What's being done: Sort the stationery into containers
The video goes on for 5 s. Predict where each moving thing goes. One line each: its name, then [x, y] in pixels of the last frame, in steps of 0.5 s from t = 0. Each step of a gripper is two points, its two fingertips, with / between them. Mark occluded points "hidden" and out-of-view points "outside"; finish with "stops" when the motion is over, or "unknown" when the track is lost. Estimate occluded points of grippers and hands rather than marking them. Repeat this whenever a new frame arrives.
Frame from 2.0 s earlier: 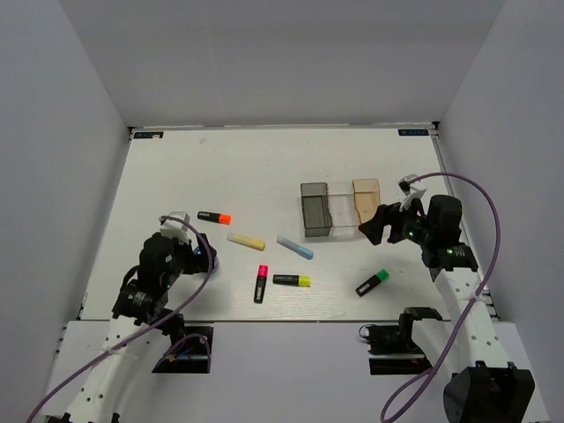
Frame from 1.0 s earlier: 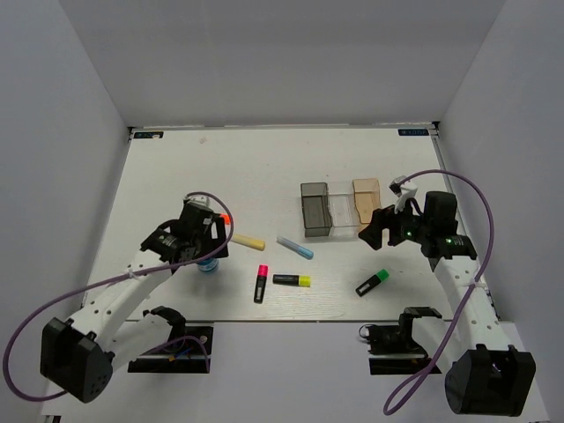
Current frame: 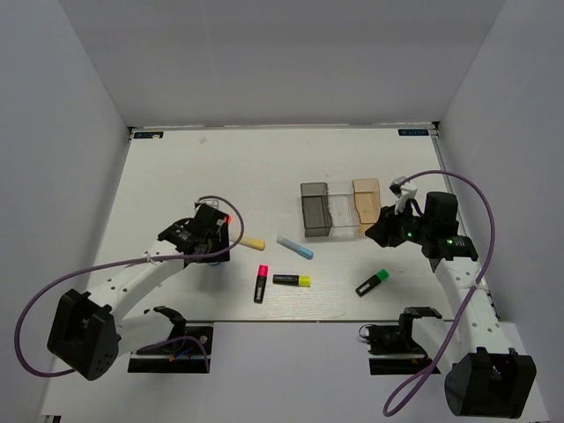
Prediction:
blue round jar: [211, 254] [291, 202] [317, 198] [321, 200] [316, 205] stops
robot's left gripper: [202, 256]/[224, 255] [279, 198]/[301, 201] [306, 195]/[326, 198] [308, 198]/[328, 202] [304, 202]/[324, 208] [302, 203]/[321, 209] [303, 198]/[326, 205] [303, 205]/[303, 205] [204, 216]/[220, 202] [207, 222]/[219, 208] [210, 223]/[218, 213]

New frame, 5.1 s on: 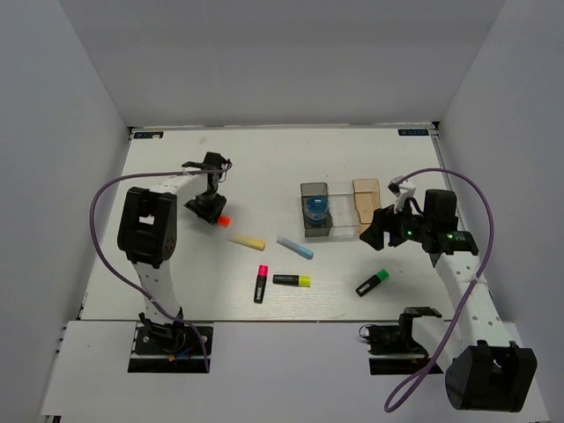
orange-capped black highlighter: [214, 217] [227, 212] [283, 197] [346, 194] [347, 207] stops
green-capped black highlighter: [372, 283] [372, 283] [372, 283] [372, 283] [372, 283] [372, 283] [373, 283] [378, 285] [377, 284] [374, 276] [369, 244]
robot's left gripper: [211, 223]/[217, 215] [217, 221]/[222, 216] [284, 195]/[291, 192] [346, 194]/[353, 193] [341, 194]/[357, 192] [304, 210]/[322, 217] [245, 273]/[263, 290] [249, 269]/[266, 286] [258, 274]/[274, 291] [267, 272]/[282, 289] [266, 268]/[281, 285]
robot's right gripper: [361, 235]/[378, 226] [360, 236]/[379, 226] [372, 230]/[374, 229] [375, 225]/[381, 223] [367, 229]/[388, 219] [368, 272]/[369, 252] [372, 299]/[365, 280] [370, 298]/[363, 280] [374, 294]/[368, 280] [375, 289]/[371, 282] [367, 240]/[367, 234]

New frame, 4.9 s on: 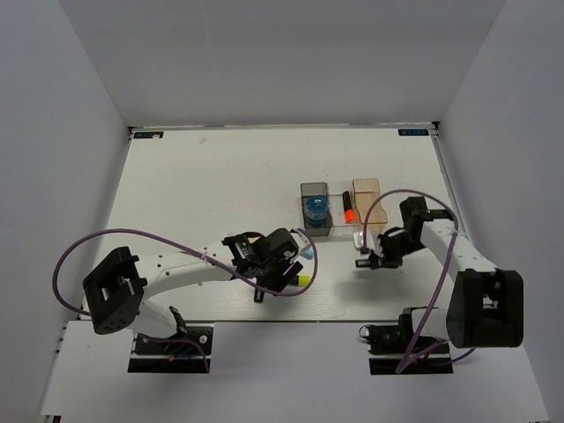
green-capped black highlighter: [373, 263] [361, 196] [345, 200] [338, 212] [336, 217] stops
yellow-capped black highlighter: [292, 280] [292, 280] [292, 280] [292, 280] [292, 280] [297, 272] [334, 218] [340, 201] stops
robot's left gripper: [266, 270]/[281, 287] [270, 270]/[277, 283] [272, 268]/[278, 286] [276, 268]/[282, 287] [286, 271]/[290, 288] [289, 276]/[291, 283] [327, 229]/[331, 236] [339, 188]/[347, 190] [332, 191]/[352, 192] [289, 213]/[307, 221] [232, 268]/[253, 278]
robot's right gripper: [371, 266]/[369, 260] [357, 185]/[362, 183] [338, 199]/[344, 198] [335, 202]/[352, 201] [337, 211]/[354, 206] [346, 222]/[364, 214] [363, 220]/[383, 214] [381, 219]/[395, 216] [380, 218]/[399, 215] [369, 225]/[388, 220] [366, 232]/[375, 229]

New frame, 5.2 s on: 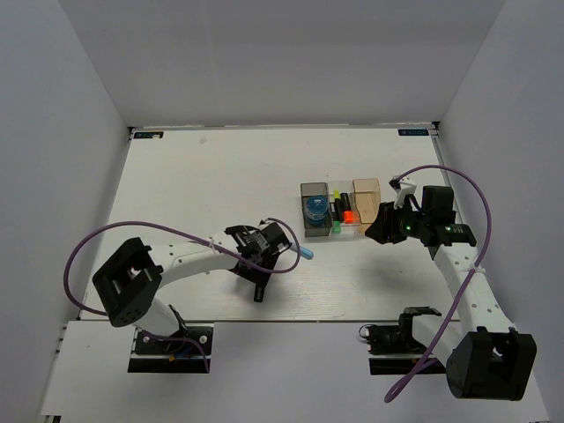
pink-capped black highlighter: [261, 284] [261, 283] [280, 269] [316, 235] [342, 209] stops
robot's left gripper: [237, 271]/[258, 281] [253, 274]/[271, 280] [262, 275]/[270, 278] [326, 212]/[333, 214] [344, 199]/[351, 199] [336, 190]/[351, 189] [256, 209]/[280, 210] [185, 270]/[212, 263] stops
robot's right gripper: [366, 232]/[375, 229] [366, 232]/[375, 229] [360, 234]/[381, 227] [373, 229]/[373, 229] [374, 228]/[374, 228] [368, 230]/[379, 226] [341, 248]/[343, 245] [277, 244]/[280, 232] [278, 237]/[281, 224] [284, 242]/[287, 229] [292, 239]/[292, 239]

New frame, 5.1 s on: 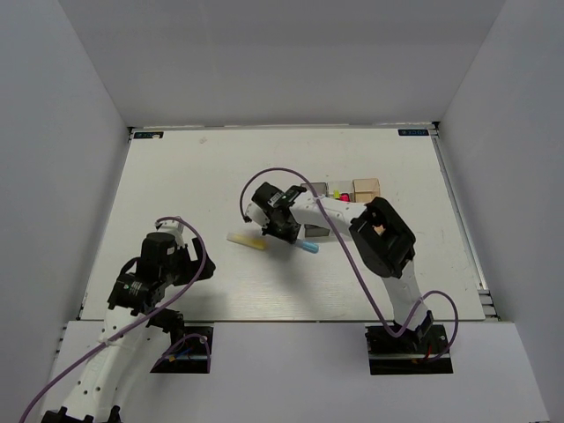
light blue stick: [300, 243] [310, 231] [364, 200] [365, 202] [361, 207] stops
pale yellow stick: [246, 241] [246, 241] [246, 241] [246, 241] [246, 241] [245, 241] [244, 241] [275, 227] [331, 203] [357, 191] [364, 194]
robot's left gripper: [186, 271]/[213, 266] [192, 270]/[217, 265] [219, 250]/[236, 245] [230, 254]/[252, 240] [243, 242]/[260, 227] [242, 252]/[258, 237] [248, 249]/[252, 245] [275, 235]/[282, 233] [348, 197]/[355, 196] [364, 192]/[369, 190] [364, 202]/[372, 198]
robot's right gripper: [292, 240]/[292, 240] [294, 214]/[295, 211] [359, 192]/[362, 190] [359, 191]/[372, 186] [360, 193]/[377, 188] [364, 203]/[381, 199] [371, 201]/[387, 198] [379, 209]/[379, 209] [395, 214]/[395, 214] [401, 215]/[401, 215] [401, 214]/[401, 214]

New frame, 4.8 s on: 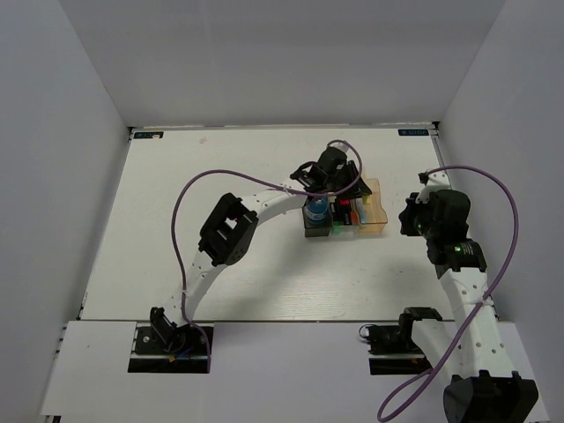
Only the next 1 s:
pale yellow stick: [361, 190] [366, 198] [371, 206]
robot's left gripper: [365, 195]/[370, 193] [364, 202]/[374, 198] [330, 206]/[353, 203]
robot's right gripper: [401, 215]/[401, 215] [401, 215]/[401, 215] [381, 218]/[408, 217]

